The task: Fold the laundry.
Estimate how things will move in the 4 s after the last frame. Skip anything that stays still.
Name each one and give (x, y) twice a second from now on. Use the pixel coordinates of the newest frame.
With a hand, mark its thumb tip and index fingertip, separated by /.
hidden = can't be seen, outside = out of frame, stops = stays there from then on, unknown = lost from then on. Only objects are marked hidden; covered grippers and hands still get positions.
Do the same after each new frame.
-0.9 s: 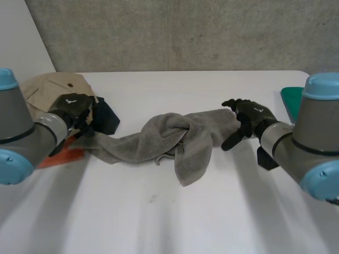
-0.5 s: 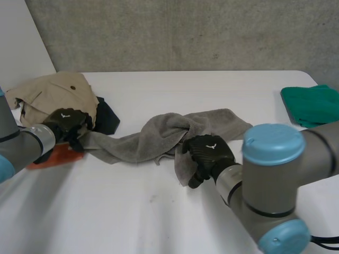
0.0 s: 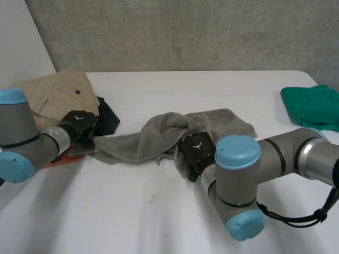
gray towel: (168, 140) (160, 130) (158, 136) (158, 138) (156, 137) (148, 133) (177, 131) (180, 115) (183, 99)
left robot hand: (88, 146)/(93, 137) (68, 87)/(70, 78) (80, 108)/(82, 100) (81, 114)/(84, 105) (81, 114)/(84, 106) (78, 111)/(81, 103) (73, 102)/(76, 92) (90, 104)/(94, 94) (108, 106)/(111, 97)
right robot hand: (192, 179)/(183, 157) (257, 96)/(257, 83) (204, 177)/(192, 150) (194, 184)/(182, 161) (191, 167)/(185, 155) (203, 121)/(196, 110) (304, 110)/(289, 97) (297, 102)/(286, 92) (290, 95)/(282, 86)

